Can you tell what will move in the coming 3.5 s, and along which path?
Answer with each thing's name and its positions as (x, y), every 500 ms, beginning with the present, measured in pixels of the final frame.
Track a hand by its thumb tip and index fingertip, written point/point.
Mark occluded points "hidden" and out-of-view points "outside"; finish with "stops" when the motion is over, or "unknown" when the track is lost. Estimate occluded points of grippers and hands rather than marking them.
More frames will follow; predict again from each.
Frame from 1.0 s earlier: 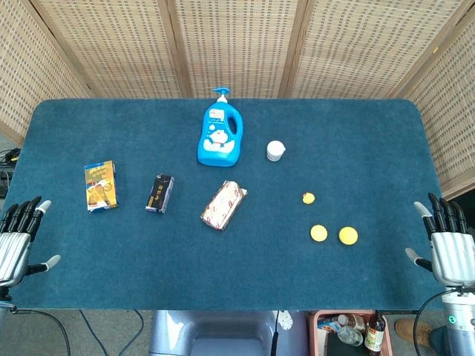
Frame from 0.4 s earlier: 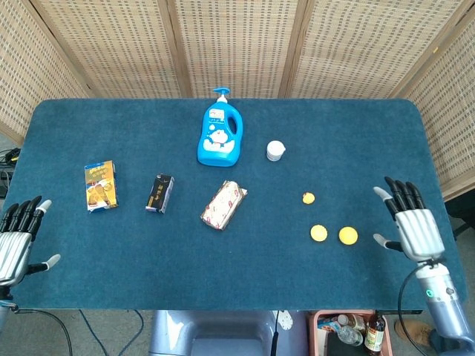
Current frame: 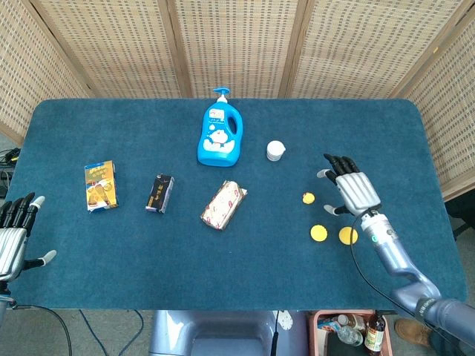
small yellow toy chick: (308, 198) (308, 198) (308, 198) (307, 199) (306, 203) (317, 228) (319, 232) (320, 233)
right robot hand: (325, 207)/(318, 176) (310, 206)/(304, 186) (310, 206)/(305, 191) (309, 205)/(306, 193) (309, 209)/(305, 197) (321, 234)/(316, 222) (324, 238)/(317, 226) (325, 239)/(319, 227)

